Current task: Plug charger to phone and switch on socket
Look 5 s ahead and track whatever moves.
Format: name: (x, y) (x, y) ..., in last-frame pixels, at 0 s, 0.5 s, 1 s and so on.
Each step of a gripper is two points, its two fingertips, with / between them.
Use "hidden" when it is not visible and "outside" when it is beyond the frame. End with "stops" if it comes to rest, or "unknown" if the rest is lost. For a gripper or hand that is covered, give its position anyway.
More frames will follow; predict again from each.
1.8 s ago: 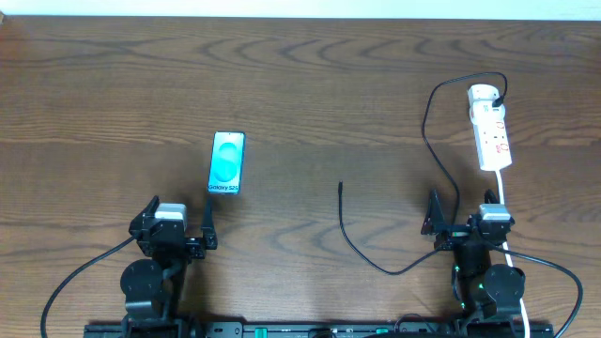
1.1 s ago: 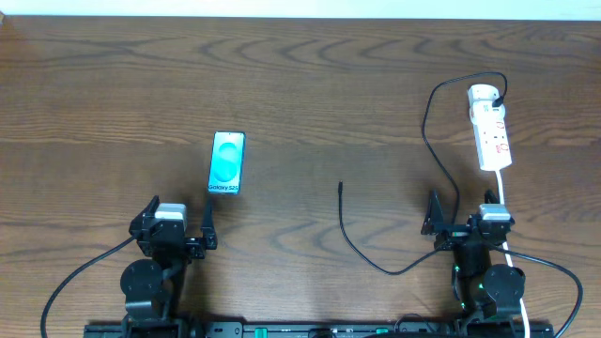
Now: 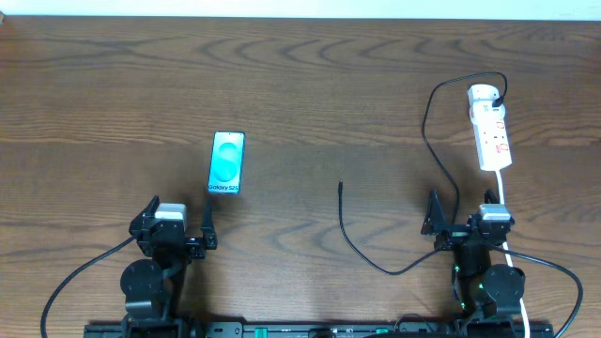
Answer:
robot's left gripper: (161, 198)/(208, 201) (161, 198)/(208, 201) (147, 174)/(198, 173) (146, 136)/(197, 132) (163, 130)/(199, 126) (180, 128)/(226, 123) (186, 137)/(229, 133) (197, 152)/(239, 153) (199, 164)/(240, 165) (201, 161)/(241, 162) (205, 160)/(245, 162)

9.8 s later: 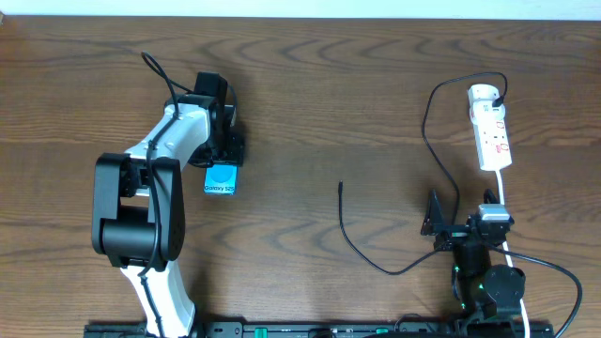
blue-screen smartphone: (223, 164) (223, 164) (223, 164) (222, 161) (220, 152) (222, 135) (225, 117) (228, 99) (226, 105) (222, 127) (217, 163)
robot's left gripper: (210, 159)/(238, 161) (210, 159)/(238, 161) (210, 159)/(238, 161) (210, 160)/(238, 162) (206, 150)/(235, 152) (205, 124)/(236, 114) (223, 121)/(226, 88) (232, 115)/(223, 76) (230, 115)/(222, 75) (212, 159)/(221, 127) (196, 177)/(215, 149)

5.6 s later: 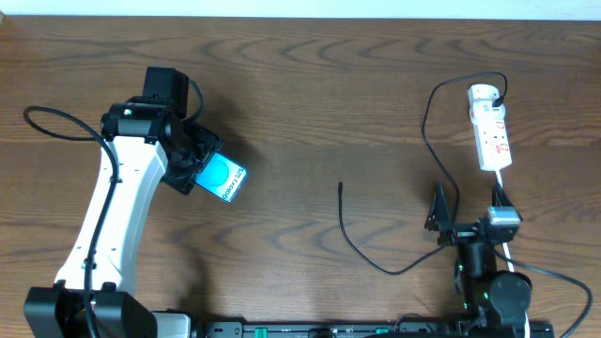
blue-screen smartphone: (215, 171) (215, 171) (214, 172) (214, 172) (214, 172) (214, 172) (215, 171) (220, 167) (226, 162) (233, 157) (240, 152)
robot's left gripper: (193, 179)/(213, 151) (192, 179)/(212, 151) (192, 180)/(212, 152) (192, 180)/(212, 152) (192, 180)/(212, 152) (192, 180)/(212, 152) (192, 179)/(212, 151) (199, 178)/(215, 149) (219, 179)/(225, 147) (232, 173)/(230, 141) (236, 170)/(232, 138)
robot's right gripper: (438, 184)/(491, 183) (427, 173)/(481, 155) (378, 88)/(408, 77) (332, 94)/(353, 108) (287, 123)/(309, 132) (285, 132)/(311, 139) (286, 132)/(313, 139) (265, 142)/(290, 144) (263, 140)/(287, 142) (243, 144)/(267, 144) (242, 148)/(259, 148)

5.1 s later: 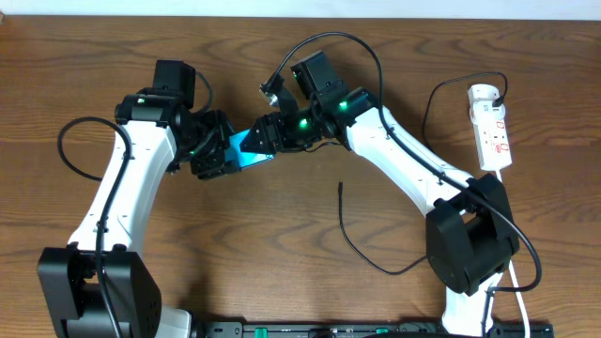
blue-screen smartphone: (241, 151) (245, 148) (247, 146) (249, 150) (255, 151) (280, 125) (305, 88) (298, 90) (285, 87) (273, 84) (266, 83)
robot's left gripper: (238, 167)/(234, 136) (246, 164)/(241, 133) (246, 164)/(242, 132) (246, 163)/(242, 132) (240, 143)/(239, 138) (222, 144)/(228, 100) (224, 129)/(237, 92) (225, 123)/(238, 87) (237, 115)/(252, 81) (240, 113)/(254, 77) (247, 104)/(263, 69)
robot's right gripper: (243, 148)/(259, 148) (245, 148)/(257, 147) (248, 145)/(254, 145) (251, 145)/(252, 145) (252, 149)/(252, 149) (299, 127)/(299, 127) (313, 74)/(313, 75) (317, 96)/(317, 96) (292, 93)/(292, 93) (288, 84)/(288, 85) (267, 87)/(267, 87)

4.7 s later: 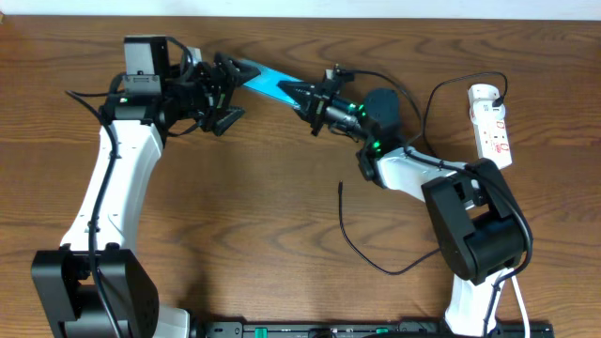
blue-screen smartphone: (270, 83) (263, 83) (260, 82) (253, 85) (252, 84) (251, 83) (251, 84) (252, 86) (253, 87) (247, 90) (225, 91)
robot's left gripper: (244, 107)/(258, 72) (246, 103)/(260, 67) (247, 90)/(252, 73) (248, 84)/(250, 78) (248, 83)/(250, 78) (247, 81)/(248, 77) (248, 79)/(248, 77) (246, 81)/(247, 80) (246, 81)/(247, 80) (239, 85)/(239, 83) (220, 86)/(220, 84)
robot's right gripper: (278, 87)/(278, 87) (267, 86)/(267, 86) (265, 89)/(265, 89) (260, 91)/(260, 91) (260, 90)/(260, 90) (260, 88)/(260, 88) (260, 87)/(260, 87) (261, 84)/(258, 95) (262, 75)/(257, 105) (278, 78)/(279, 103) (318, 114)/(331, 139)

